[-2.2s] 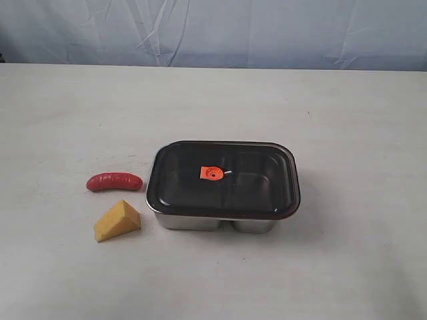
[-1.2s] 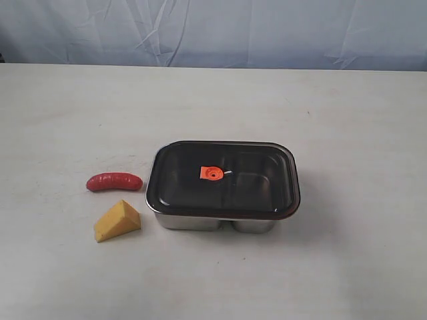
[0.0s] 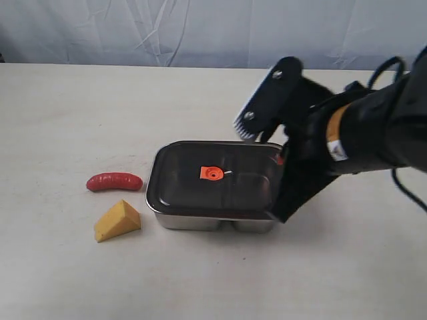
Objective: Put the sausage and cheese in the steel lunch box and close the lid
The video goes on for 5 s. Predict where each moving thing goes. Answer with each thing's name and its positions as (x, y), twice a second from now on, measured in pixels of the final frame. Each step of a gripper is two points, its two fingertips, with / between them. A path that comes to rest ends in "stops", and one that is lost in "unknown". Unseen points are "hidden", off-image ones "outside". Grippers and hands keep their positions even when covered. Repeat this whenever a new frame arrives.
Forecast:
dark lid with orange seal: (223, 179) (223, 179) (223, 178) (223, 176) (227, 160) (234, 151) (244, 137) (273, 93) (311, 65) (361, 105) (342, 160)
robot's right gripper: (285, 157)/(285, 157) (228, 213)/(251, 170) (236, 225)/(249, 190) (238, 221)/(248, 192) (241, 206)/(248, 188) (245, 192)/(251, 179) (248, 163)/(252, 157) (255, 130)/(259, 124) (324, 67)/(331, 64) (378, 117)/(383, 118) (369, 157)/(373, 159)

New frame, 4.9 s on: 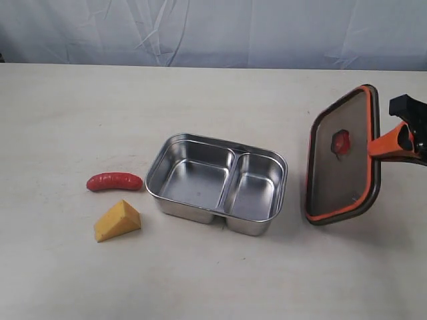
dark lid with orange seal: (343, 155) (339, 181) (342, 195) stops
yellow cheese wedge: (118, 221) (118, 221) (118, 221) (118, 221) (118, 221) (118, 221) (118, 221) (116, 222) (90, 168) (153, 160) (186, 179)
robot's right gripper: (370, 151)/(374, 153) (383, 188)/(386, 189) (391, 186)/(414, 194) (323, 148)/(337, 151) (144, 168)/(149, 146) (110, 209)/(109, 165) (118, 229)/(115, 187) (124, 233)/(122, 206) (85, 191)/(99, 163) (171, 143)/(190, 125) (167, 189)/(186, 173)

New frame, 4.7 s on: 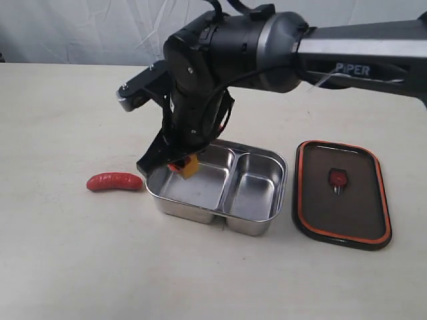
steel two-compartment lunch box: (216, 184) (215, 185) (211, 187) (207, 189) stops
red sausage: (115, 181) (115, 181) (115, 181) (115, 181) (115, 181) (115, 181) (114, 182) (113, 183) (107, 182) (124, 163) (156, 159)
yellow cheese wedge: (188, 162) (185, 190) (212, 173) (238, 166) (251, 189) (251, 193) stops
robot's right gripper: (174, 166)/(193, 149) (166, 197)/(185, 180) (171, 190)/(190, 172) (230, 173)/(251, 157) (244, 190)/(265, 176) (235, 181)/(265, 163) (132, 149)/(152, 126) (105, 191)/(118, 169) (109, 191)/(118, 176) (85, 148)/(97, 133) (157, 164)/(170, 150)

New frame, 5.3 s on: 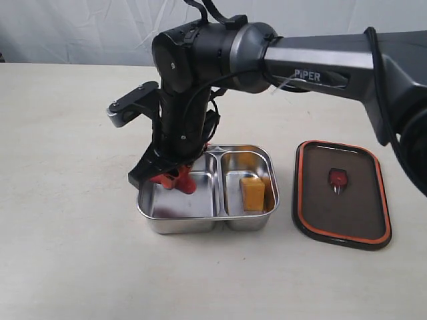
dark lid with orange seal: (342, 195) (342, 195) (342, 195) (342, 195) (342, 195) (342, 195) (342, 195) (341, 195) (339, 196) (342, 198) (353, 199)
red sausage: (171, 181) (185, 198) (189, 204) stops
robot's right gripper: (165, 185)/(179, 172) (178, 206)/(197, 187) (180, 176)/(201, 157) (284, 182)/(309, 164) (291, 228)/(313, 213) (291, 231)/(311, 216) (292, 236)/(311, 220) (290, 244)/(307, 226) (294, 253)/(312, 235) (299, 244)/(307, 238) (316, 218)/(318, 217)

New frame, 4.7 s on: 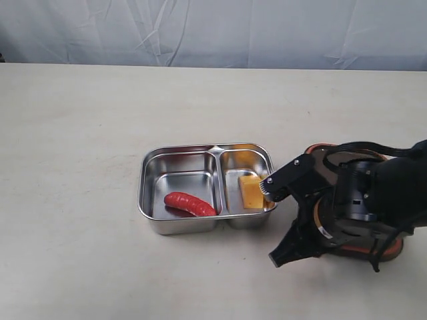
dark lid with orange seal: (352, 201) (354, 199) (358, 199) (348, 172) (324, 149) (299, 144) (264, 141) (249, 119) (248, 91) (188, 106) (161, 123)
robot's right gripper: (305, 243)/(314, 237) (318, 204)/(320, 204) (322, 205)/(323, 204) (323, 179)/(325, 178) (313, 157)/(315, 156) (274, 140)/(275, 139) (234, 160)/(236, 159) (259, 147)/(261, 146) (225, 66)/(227, 65) (148, 125)/(150, 124) (171, 147)/(172, 146)

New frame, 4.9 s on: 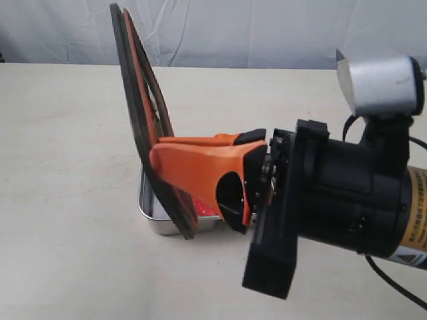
dark lid with orange seal: (153, 121) (185, 129) (216, 136) (219, 151) (211, 168) (176, 108) (166, 118) (170, 118) (177, 112) (166, 157) (160, 191)
robot's left gripper: outside outside outside outside outside outside outside (48, 91)/(53, 86) (102, 121)/(102, 120) (100, 119)/(101, 97) (99, 99)/(108, 99)
robot's right gripper: (156, 148)/(158, 147) (237, 122)/(238, 122) (235, 138)/(235, 138) (227, 154)/(227, 153) (219, 173)/(219, 173) (189, 99)/(189, 99) (181, 124)/(181, 123) (179, 132)/(180, 132) (206, 112)/(205, 111) (186, 138)/(185, 138) (172, 179)/(172, 179)

